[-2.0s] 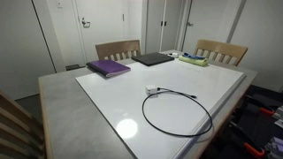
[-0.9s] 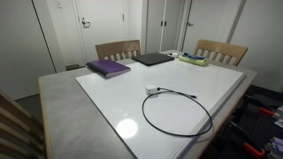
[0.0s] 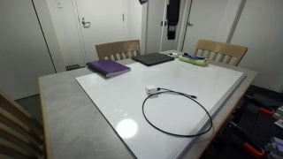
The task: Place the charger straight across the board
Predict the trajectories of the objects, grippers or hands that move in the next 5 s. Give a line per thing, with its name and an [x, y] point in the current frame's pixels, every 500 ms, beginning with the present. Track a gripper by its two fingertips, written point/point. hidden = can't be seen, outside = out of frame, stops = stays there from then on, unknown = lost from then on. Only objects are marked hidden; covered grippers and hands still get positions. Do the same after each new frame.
gripper: [169, 36]/[171, 39] [168, 48]/[171, 51] [164, 52]/[169, 57] [157, 63]/[163, 70] [155, 71]/[159, 78] [150, 72]/[154, 80] [149, 78]/[154, 87] [152, 83]/[156, 92] [152, 85]/[157, 94] [151, 89]/[154, 95] [153, 83]/[154, 89]

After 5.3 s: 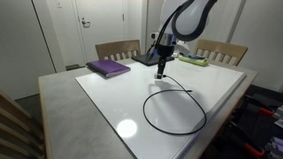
white charger with black cable: [173, 104] [173, 102] [173, 97] [175, 93] [177, 92] [179, 92] [181, 92] [183, 92] [184, 94] stops
gripper: [159, 74]/[159, 79] [159, 70]/[158, 73] [167, 63]/[164, 67] [175, 57]/[171, 61] [180, 58]/[175, 60] [184, 58]/[178, 60] [198, 60]/[191, 63] [207, 62]/[199, 65] [212, 66]/[203, 68] [218, 69]/[209, 71] [216, 70]/[207, 71]

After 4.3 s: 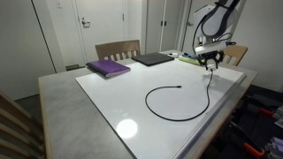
gripper: [217, 68]/[208, 70] [218, 70]/[209, 71] [214, 70]/[205, 70] [216, 69]/[203, 70] [214, 62]/[199, 65] [199, 58]/[185, 64] [187, 59]/[176, 66] [180, 59]/[173, 65] [173, 63]/[170, 69] [173, 64]/[170, 70] [174, 69]/[173, 75]

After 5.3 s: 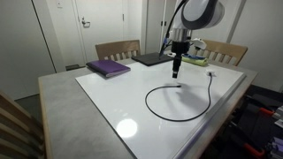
gripper: [176, 72]/[175, 78] [176, 80]/[178, 87] [175, 84]/[181, 90] [175, 83]/[178, 87] [172, 82]/[172, 83] [164, 81]/[164, 81] [165, 80]/[167, 82] [168, 80]/[174, 85] [171, 80]/[180, 87] [171, 82]/[175, 85] [169, 82]/[170, 82]

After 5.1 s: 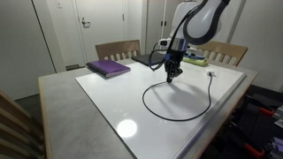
white charger with black cable: [182, 95] [180, 98] [179, 100] [177, 102] [173, 106] [170, 110] [168, 111] [166, 114] [161, 115] [158, 113] [158, 113]
gripper: [168, 81]/[169, 82] [161, 82]/[162, 83] [161, 82]/[162, 83] [155, 83]/[156, 84] [141, 85]/[143, 86] [123, 91]/[125, 91] [122, 92]/[124, 92] [114, 96]/[116, 96] [94, 107]/[97, 106] [72, 107]/[79, 105] [65, 94]/[86, 90]

